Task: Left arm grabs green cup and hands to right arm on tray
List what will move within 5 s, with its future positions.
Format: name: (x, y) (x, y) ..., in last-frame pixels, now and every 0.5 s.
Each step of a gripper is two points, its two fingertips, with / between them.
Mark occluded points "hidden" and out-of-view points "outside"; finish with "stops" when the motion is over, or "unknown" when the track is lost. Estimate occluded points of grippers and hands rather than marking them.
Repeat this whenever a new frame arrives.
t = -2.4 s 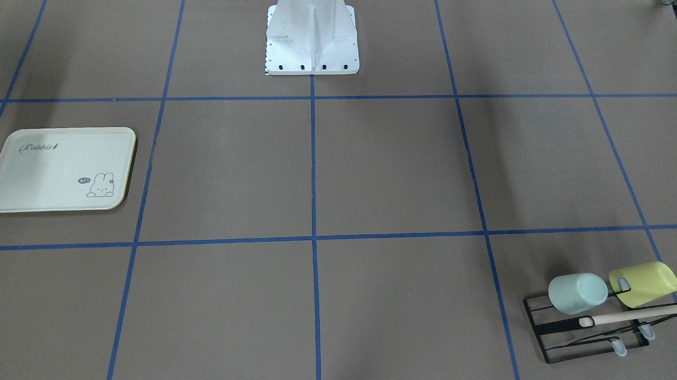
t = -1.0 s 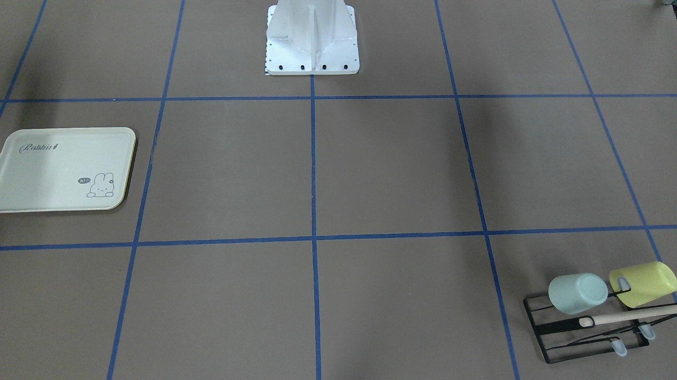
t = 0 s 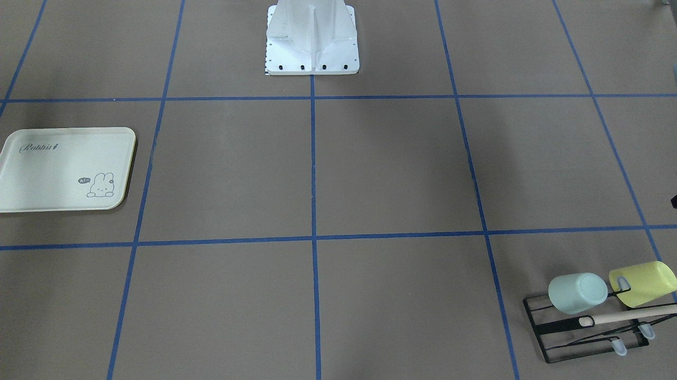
pale green cup: (578, 292) (578, 292) (578, 292) (578, 292) (578, 293) (582, 293) (601, 286) (620, 279) (600, 257) (552, 213) (497, 162)
left gripper: outside outside outside outside outside outside outside outside (41, 183)/(32, 165) (71, 163)/(66, 137) (110, 136)/(110, 100)
right gripper: outside outside outside (562, 283)/(611, 294) (564, 285)/(610, 294) (570, 285)/(613, 293) (589, 276)/(635, 285) (608, 267)/(658, 276) (589, 245)/(637, 251) (545, 197)/(590, 208) (493, 141)/(536, 160)

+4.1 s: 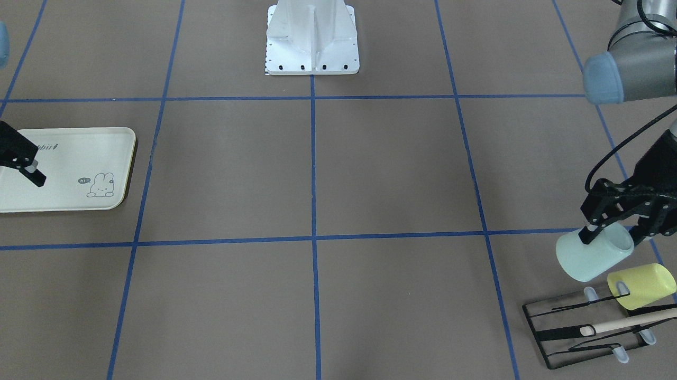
pale green cup: (594, 251) (539, 201) (484, 150) (429, 99) (389, 49) (356, 14) hidden hidden hidden hidden hidden
left gripper: (41, 183)/(32, 165) (80, 156)/(76, 128) (119, 130)/(120, 91) (158, 104)/(165, 54) (199, 52)/(198, 11) (220, 16)/(219, 0) (232, 4)/(232, 0) (243, 3)/(243, 0) (246, 2)/(246, 0) (248, 1)/(248, 0) outside
right gripper: (584, 240)/(632, 245) (532, 184)/(577, 197) (481, 128)/(523, 148) (430, 72)/(469, 100) (395, 20)/(419, 63) (368, 2)/(383, 26) outside outside outside outside outside

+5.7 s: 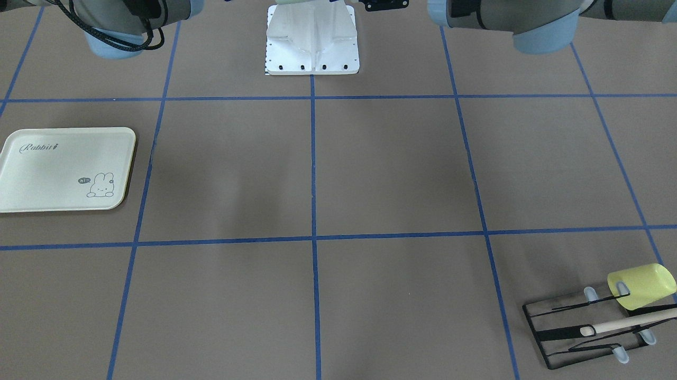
pale green cup: (301, 0) (301, 0) (301, 0) (296, 10) (284, 33) (271, 56) (214, 103) (126, 167) (88, 167) (56, 160) (23, 154)
left gripper: outside outside outside outside outside (257, 47)/(261, 42) (208, 90)/(214, 85) (127, 160)/(136, 157) (90, 162)/(99, 160) (59, 156)/(67, 154) (27, 150)/(35, 149)
right gripper: (331, 0)/(331, 1) (331, 0)/(331, 1) (331, 0)/(331, 1) (334, 0)/(333, 5) (340, 0)/(338, 13) (347, 0)/(343, 22) (359, 32)/(367, 60) (376, 84)/(403, 119) (457, 100)/(475, 131) (545, 112)/(553, 139) (633, 124)/(630, 146)

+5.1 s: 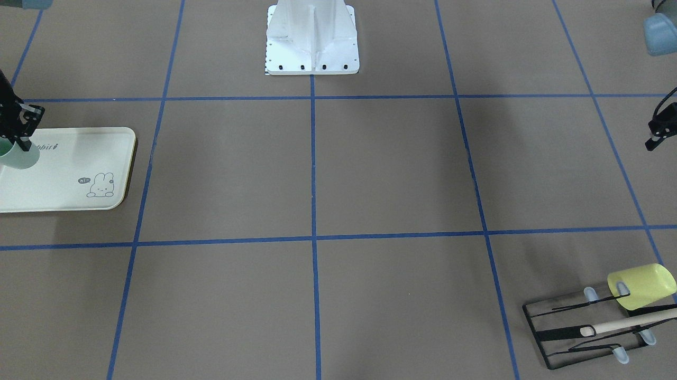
pale green cup: (16, 152) (22, 158) (31, 161) (44, 160) (57, 161) (69, 164) stops
left gripper: (20, 149)/(27, 148) (29, 155)/(37, 155) (40, 159)/(49, 159) (54, 158)/(64, 158) (65, 159)/(76, 160) (74, 162)/(88, 165) (44, 159)/(63, 161) (9, 156)/(34, 157) outside outside outside
right gripper: (653, 127)/(647, 148) (666, 107)/(660, 126) (675, 92)/(669, 110) (673, 87)/(668, 105) stops

